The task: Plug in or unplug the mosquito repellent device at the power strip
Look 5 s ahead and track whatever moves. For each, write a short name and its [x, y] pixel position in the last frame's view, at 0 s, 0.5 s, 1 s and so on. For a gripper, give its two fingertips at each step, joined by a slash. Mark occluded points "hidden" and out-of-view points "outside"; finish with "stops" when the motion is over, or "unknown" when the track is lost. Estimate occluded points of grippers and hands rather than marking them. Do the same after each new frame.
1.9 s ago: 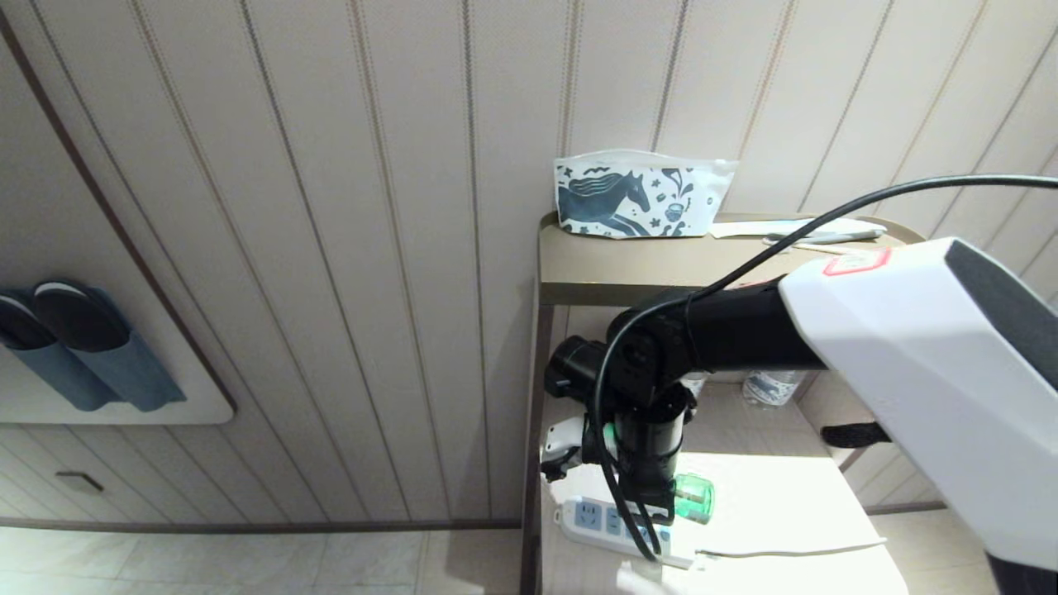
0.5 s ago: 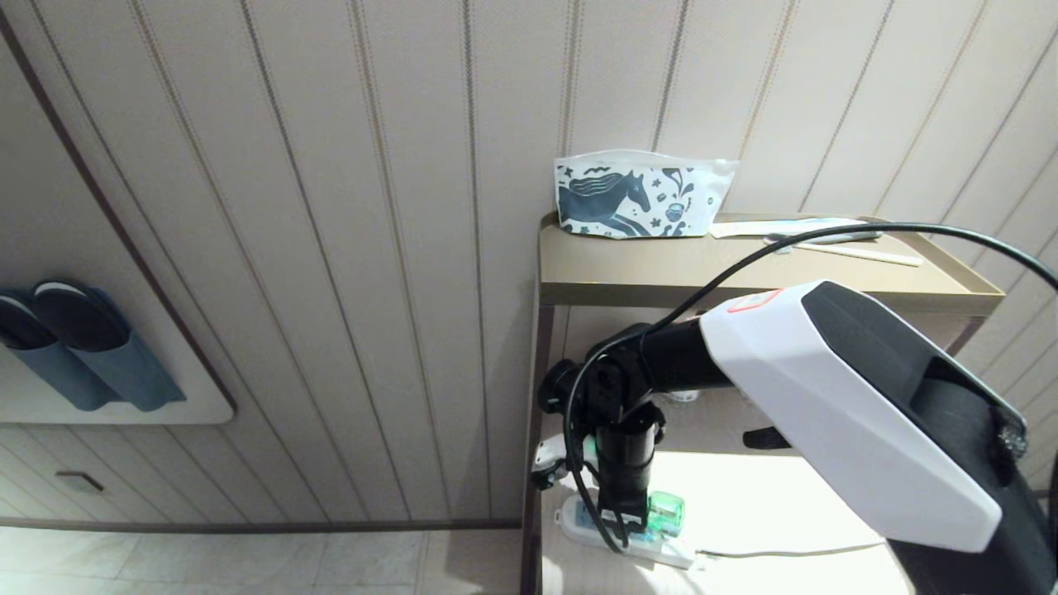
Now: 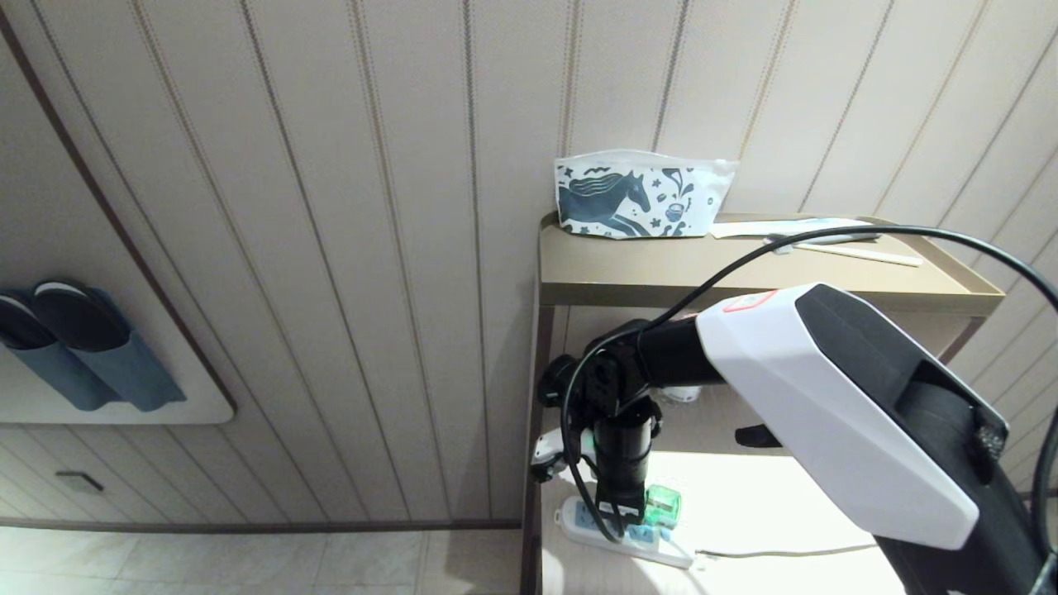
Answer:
robot's right gripper: [618, 531]/[619, 489] [621, 531]/[623, 488] [634, 543]/[634, 498] [632, 549]/[632, 504] [625, 545]/[625, 501] [617, 536]/[617, 493] [619, 541]/[619, 498] [624, 550]/[623, 506] [618, 549]/[618, 505] [623, 557]/[624, 513] [616, 552]/[617, 508]

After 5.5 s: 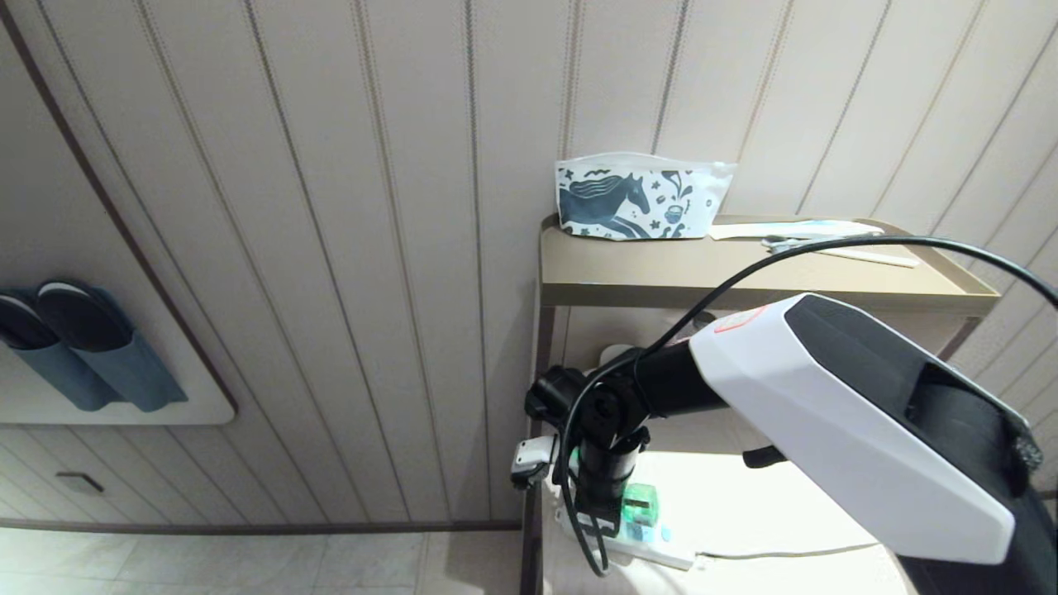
green mosquito repellent device: [623, 501] [636, 498] [660, 495] [669, 497] [684, 495] [690, 495] [691, 495] [689, 495] [686, 493] stops
white power strip: [628, 534] [638, 533] [658, 529] [662, 528] stops
robot's right gripper: [603, 544]/[607, 502] [612, 535]/[618, 494] [631, 525]/[639, 486] [634, 515]/[644, 477] [646, 513]/[657, 474] [644, 516]/[656, 477] [644, 516]/[658, 480] [640, 511]/[654, 476] stops

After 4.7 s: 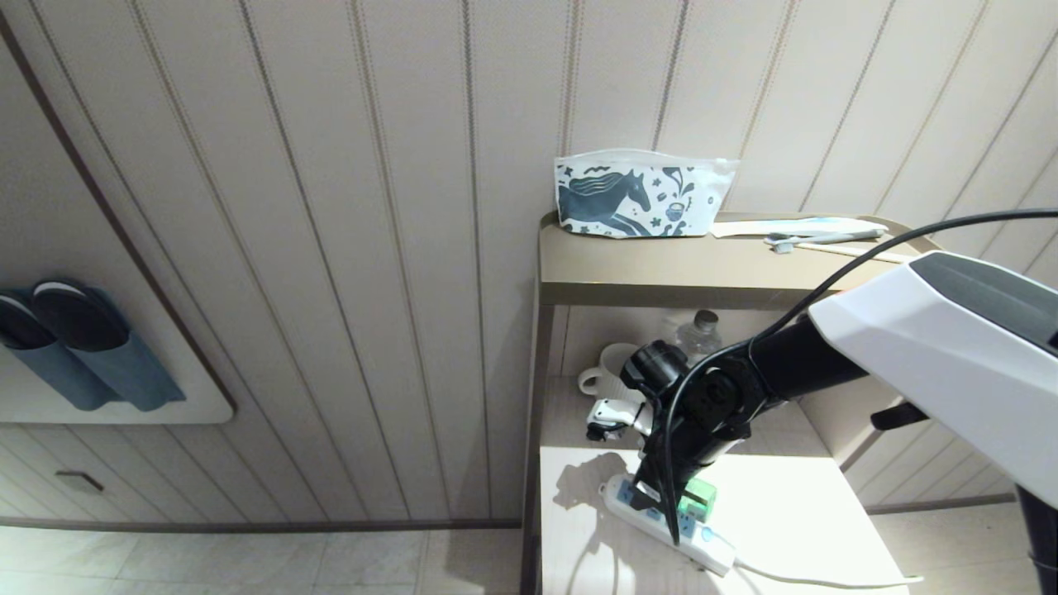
green mosquito repellent device: [681, 491] [681, 491] [683, 494] [689, 497] [699, 497] [702, 500] [697, 503] [695, 503] stops

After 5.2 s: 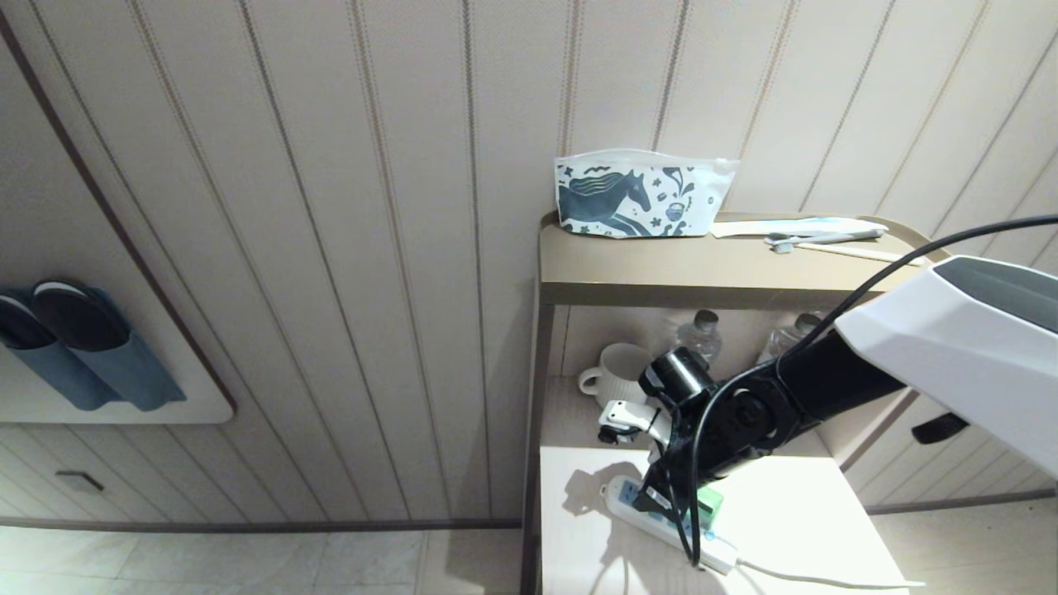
green mosquito repellent device: [689, 496] [694, 499] [699, 503] [703, 507] [703, 508] [705, 512] [707, 517] [709, 522] [707, 520] [702, 515] [693, 504]
robot's right gripper: [637, 509]/[652, 475] [641, 513]/[656, 479] [644, 516]/[659, 482] [651, 521]/[667, 486] [654, 526]/[670, 491] [658, 533]/[674, 498] [664, 544]/[680, 509] [670, 553]/[686, 517] [661, 542]/[677, 507] [648, 522]/[664, 490] [641, 518]/[657, 486]

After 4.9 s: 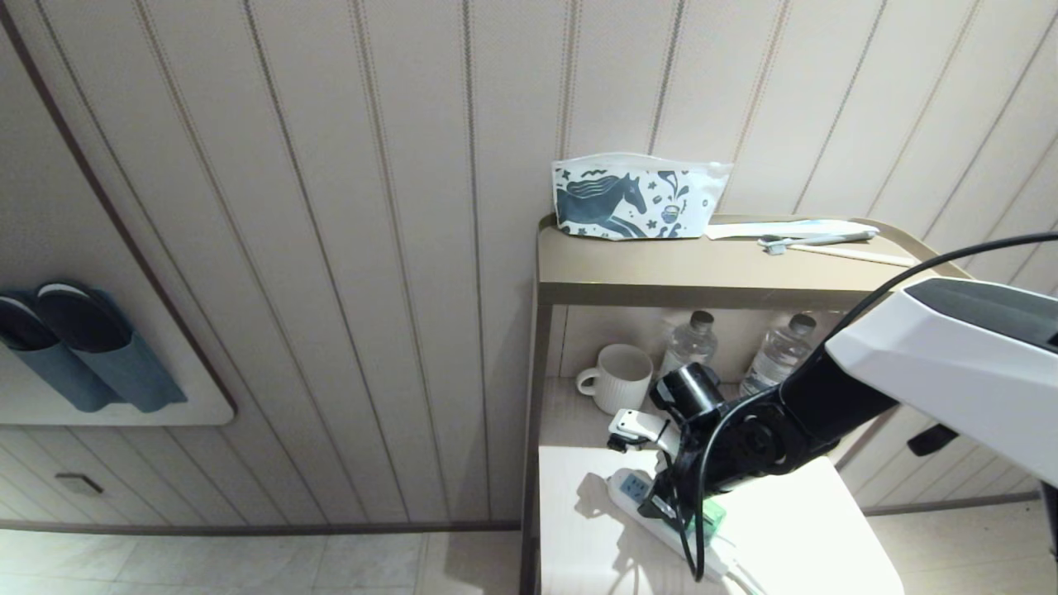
robot's right gripper: [641, 518]/[657, 486] [644, 512]/[661, 479] [644, 500]/[661, 467] [644, 498]/[662, 466] [651, 518]/[674, 471] [644, 495]/[675, 441] [663, 485]/[697, 423] [692, 478]/[720, 426] [789, 458]/[790, 455] [916, 464]/[918, 461] outside

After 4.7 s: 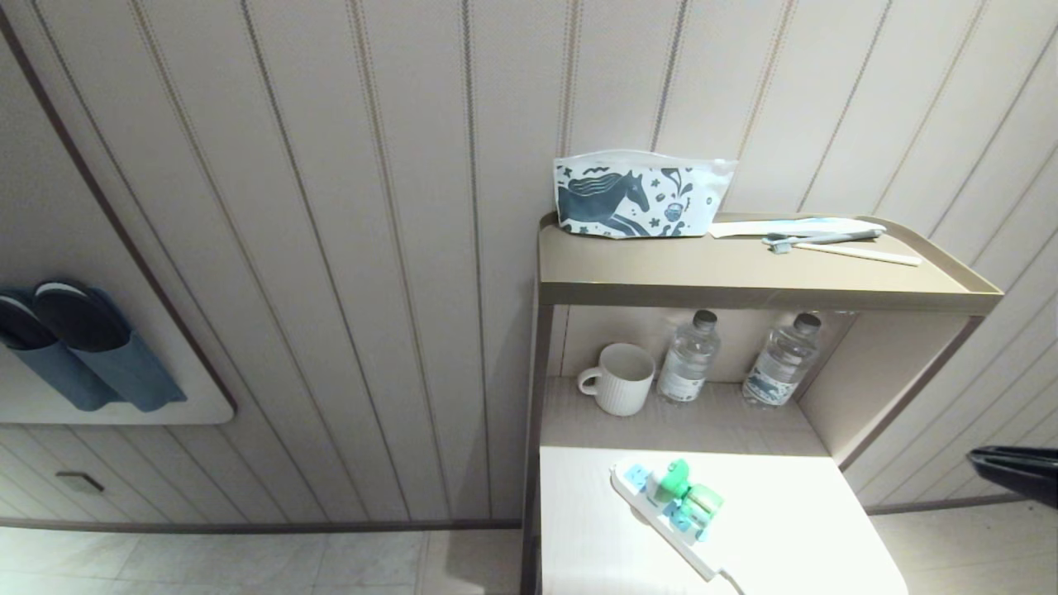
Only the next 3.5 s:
robot's right gripper: [964, 462]/[967, 458] outside outside outside stops

